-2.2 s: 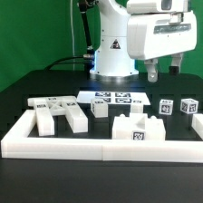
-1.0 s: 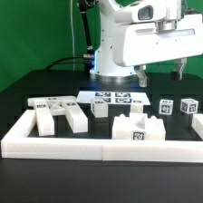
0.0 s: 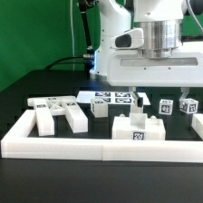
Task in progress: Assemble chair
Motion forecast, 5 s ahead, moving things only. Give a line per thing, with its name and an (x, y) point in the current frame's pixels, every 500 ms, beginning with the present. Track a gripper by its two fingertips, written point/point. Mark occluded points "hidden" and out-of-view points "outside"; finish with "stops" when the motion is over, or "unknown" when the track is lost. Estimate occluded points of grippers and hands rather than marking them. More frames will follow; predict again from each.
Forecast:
white chair seat: (139, 128) (139, 128) (139, 128) (137, 128) (136, 127) (141, 128) (152, 129) (164, 132) (174, 134) stops
gripper: (142, 107)/(175, 108) (135, 119)/(168, 119) (142, 129)/(174, 129) (149, 129)/(169, 130) (159, 129)/(160, 129) (159, 129)/(161, 129) (179, 131)/(180, 131) (182, 132)/(184, 131) (197, 134)/(199, 134) (195, 134)/(197, 134) (173, 122)/(201, 122)

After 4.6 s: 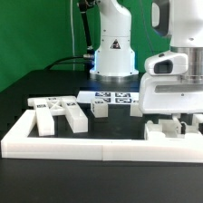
gripper: (190, 134)/(197, 133) (169, 116)/outside (149, 101)/(181, 101) (143, 102)/(175, 103) (126, 101)/(155, 102) (124, 100)/(152, 100) (122, 98)/(149, 99) (123, 102)/(150, 102) (123, 107)/(150, 108) (125, 108)/(148, 109) (131, 109)/(143, 109)

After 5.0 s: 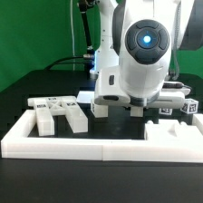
white chair leg: (137, 107) (142, 93) (145, 90) (148, 86) (155, 90) (161, 91) (183, 97) (192, 100) (197, 105) (197, 110) (196, 116)
gripper: (131, 109)/(143, 109) (135, 96)/(148, 96) (136, 98)/(150, 98) (141, 84)/(156, 84) (144, 87)/(159, 87) (155, 81)/(171, 80) (171, 83)/(188, 83) (185, 89)/(201, 89) (191, 94)/outside (191, 99)/outside (190, 106)/outside

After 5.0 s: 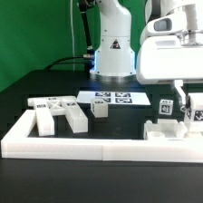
white chair seat: (172, 135) (175, 135) (176, 135) (176, 135) (176, 135) (176, 135) (176, 135) (176, 135) (180, 134) stops
white chair leg: (196, 116) (199, 119) (200, 120) (200, 119) (200, 119) (200, 119) (200, 119) (200, 119) (201, 119) stops
gripper: (190, 106)/outside (193, 109)/outside (191, 110)/outside (183, 110)/outside (182, 99)/outside (180, 106)/outside (184, 108)/outside (193, 107)/outside (195, 107)/outside (196, 107)/outside (197, 106)/outside

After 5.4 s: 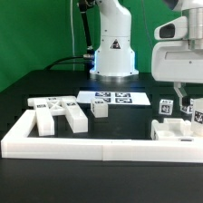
gripper: (189, 106)/outside (190, 107)/outside (190, 108)/outside (196, 108)/outside (197, 108)/outside (196, 107)/outside (200, 107)/outside (192, 106)/outside (189, 108)/outside (189, 109)/outside (196, 109)/outside

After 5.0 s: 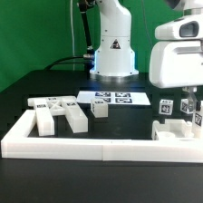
gripper: (196, 109)/outside (197, 109)/outside (197, 109)/outside (198, 108)/outside (192, 106)/outside (190, 108)/outside (190, 111)/outside (198, 110)/outside (197, 109)/outside (200, 109)/outside (194, 107)/outside

